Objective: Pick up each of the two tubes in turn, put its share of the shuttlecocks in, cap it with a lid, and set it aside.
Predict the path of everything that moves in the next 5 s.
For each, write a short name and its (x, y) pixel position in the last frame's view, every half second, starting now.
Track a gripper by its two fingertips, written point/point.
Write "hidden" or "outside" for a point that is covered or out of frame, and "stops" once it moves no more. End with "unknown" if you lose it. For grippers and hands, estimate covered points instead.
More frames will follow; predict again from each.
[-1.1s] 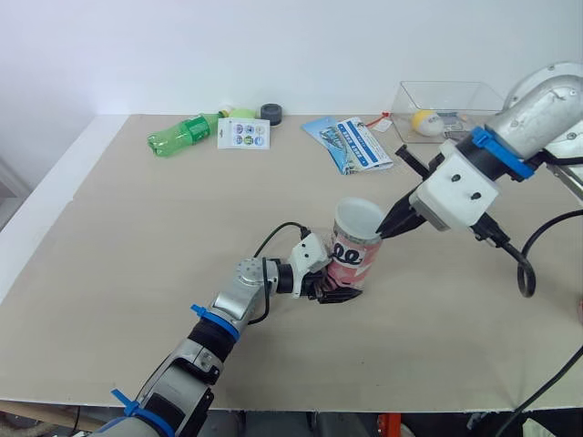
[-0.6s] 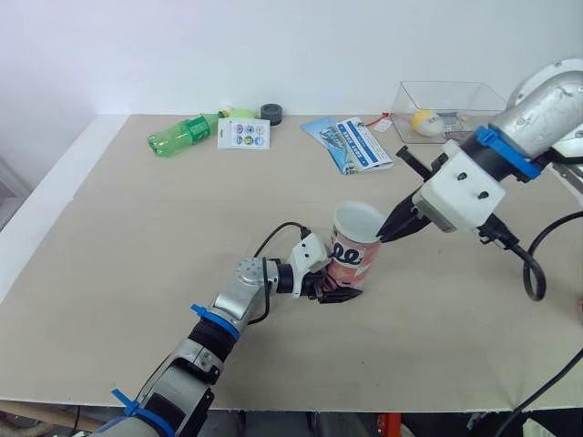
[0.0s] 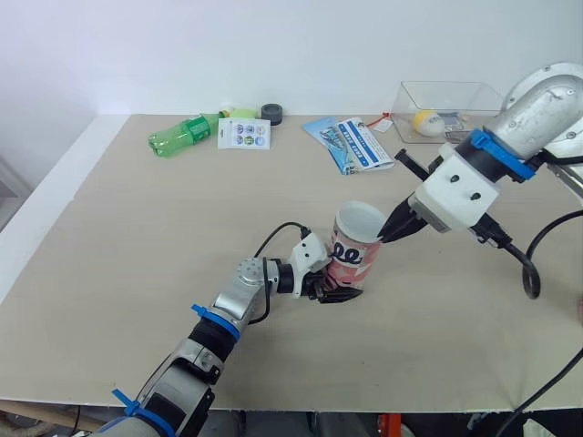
pink patterned shuttlecock tube: (353, 249) (353, 249) (352, 249) (348, 249) (346, 250) (344, 251) (344, 251) (344, 251) (342, 251) (336, 252) (327, 254)
round translucent white lid: (361, 221) (361, 222) (359, 221) (355, 221) (352, 222) (350, 223) (351, 224) (351, 225) (349, 225) (342, 227) (331, 228)
left gripper: (349, 256)/(363, 291) (349, 256)/(363, 290) (347, 256)/(362, 290) (345, 256)/(358, 290) (343, 255)/(356, 290) (342, 255)/(355, 290) (342, 255)/(355, 290) (340, 254)/(354, 288) (333, 253)/(347, 289) (313, 255)/(327, 292) (296, 258)/(310, 297)
right gripper: (377, 237)/(382, 242) (370, 229)/(391, 247) (362, 181)/(379, 212) (346, 205)/(347, 210) (339, 218)/(341, 223) (336, 218)/(338, 223) (334, 221)/(336, 226) (392, 182)/(391, 188) (380, 234)/(371, 259) (348, 259)/(338, 294) (332, 260)/(320, 295)

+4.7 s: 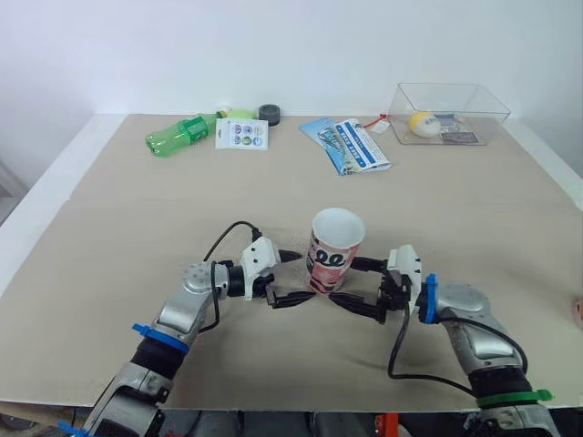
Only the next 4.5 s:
pink patterned shuttlecock tube: (332, 253) (323, 254) (313, 255) (313, 252) (316, 249) (319, 246) (423, 228) (505, 217) (509, 222) (508, 223)
round translucent white lid: (338, 228) (327, 229) (316, 230) (316, 228) (320, 225) (324, 222) (438, 201) (530, 190) (539, 195) (537, 196)
left gripper: (302, 256)/(316, 293) (293, 260)/(307, 299) (283, 264)/(297, 305) (281, 264)/(295, 305) (281, 263)/(295, 303) (281, 262)/(294, 302) (284, 260)/(297, 300) (288, 260)/(301, 300) stops
right gripper: (339, 260)/(328, 296) (328, 260)/(315, 295) (317, 259)/(302, 294) (316, 258)/(301, 291) (318, 257)/(302, 288) (320, 257)/(304, 284) (403, 241)/(416, 255) (465, 233)/(500, 237) (455, 254)/(498, 259) (442, 277)/(495, 281)

